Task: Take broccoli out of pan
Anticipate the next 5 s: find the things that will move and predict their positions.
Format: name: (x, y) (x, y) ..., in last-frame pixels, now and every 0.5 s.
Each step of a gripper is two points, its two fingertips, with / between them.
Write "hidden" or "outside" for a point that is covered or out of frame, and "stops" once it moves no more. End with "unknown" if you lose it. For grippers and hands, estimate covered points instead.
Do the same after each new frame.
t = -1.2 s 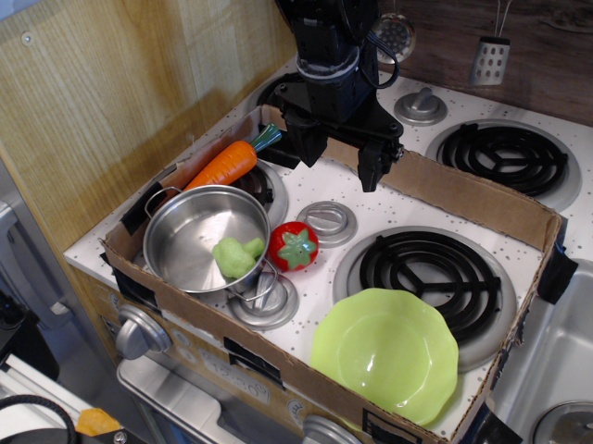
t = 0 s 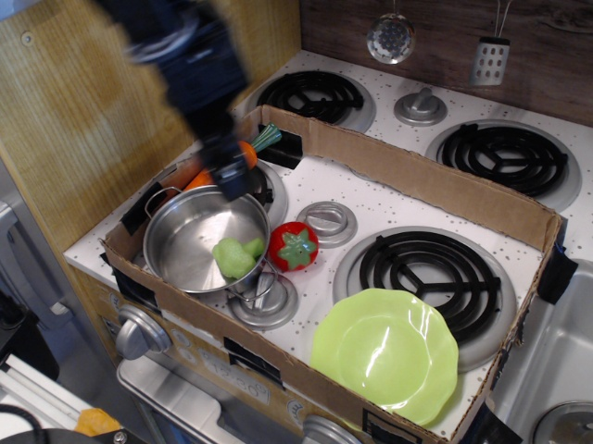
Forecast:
green toy broccoli: (237, 256) (237, 256) (237, 256) (241, 251) (248, 242) (250, 234) (233, 230) (261, 247) (322, 290) (373, 340) (359, 361)
steel pan: (208, 241) (208, 241) (208, 241) (210, 239) (215, 235) (219, 232) stops
black robot gripper: (221, 166)/(235, 197) (207, 197)/(217, 230) (194, 227)/(198, 263) (200, 237)/(200, 272) (220, 234)/(216, 265) (232, 231)/(224, 260) (213, 228)/(205, 260) (241, 249)/(233, 285) (303, 295)/(298, 335) (355, 337)/(363, 386) (348, 311)/(383, 384)

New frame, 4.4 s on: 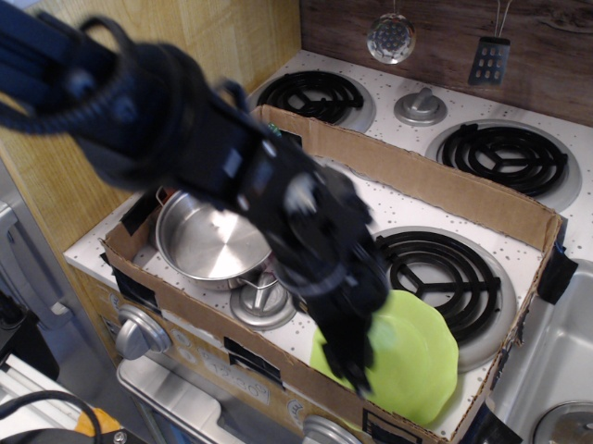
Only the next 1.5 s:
green toy broccoli: (376, 336) (362, 357) (356, 370) (365, 374)
black robot gripper: (357, 342)/(359, 386) (349, 316)/(379, 385) (344, 292)/(390, 374) (341, 271)/(389, 351)

